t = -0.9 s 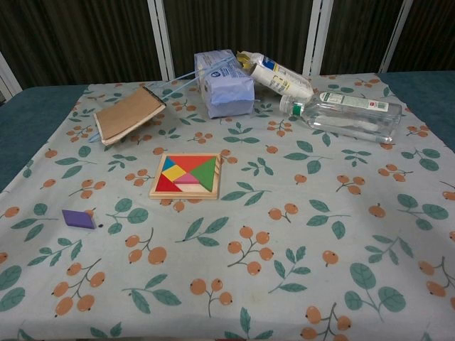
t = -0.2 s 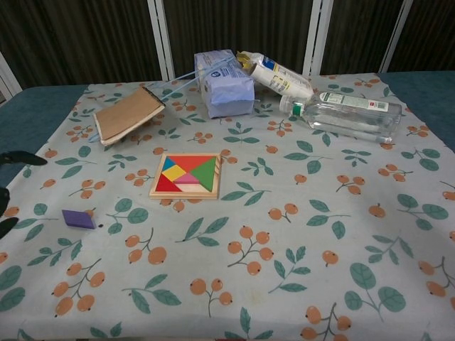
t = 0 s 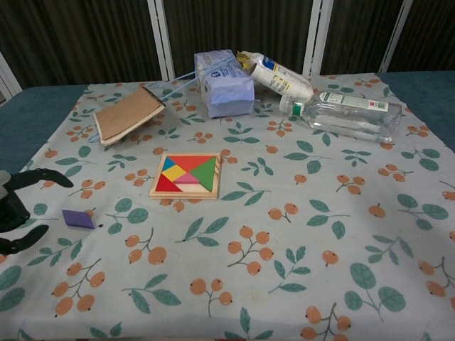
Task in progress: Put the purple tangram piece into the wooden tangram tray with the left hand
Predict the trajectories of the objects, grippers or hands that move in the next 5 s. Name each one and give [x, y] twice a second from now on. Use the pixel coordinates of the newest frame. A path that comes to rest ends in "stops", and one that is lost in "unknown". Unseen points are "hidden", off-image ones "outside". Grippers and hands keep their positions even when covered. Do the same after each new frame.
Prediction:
purple tangram piece: [78, 220] [78, 220] [78, 220] [82, 206] [131, 175] [174, 172] [187, 176] [194, 179] [193, 181] [190, 183] [190, 185]
robot's left hand: [9, 224] [48, 222] [43, 224] [47, 214] [98, 176] [160, 174] [170, 180] [177, 183] [175, 182] [171, 182] [170, 183]

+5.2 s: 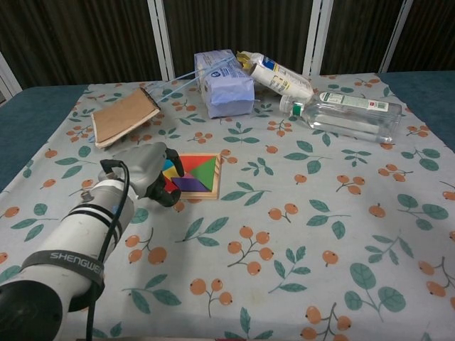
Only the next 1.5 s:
robot's left hand: [165, 185] [165, 189] [167, 183] [58, 159]

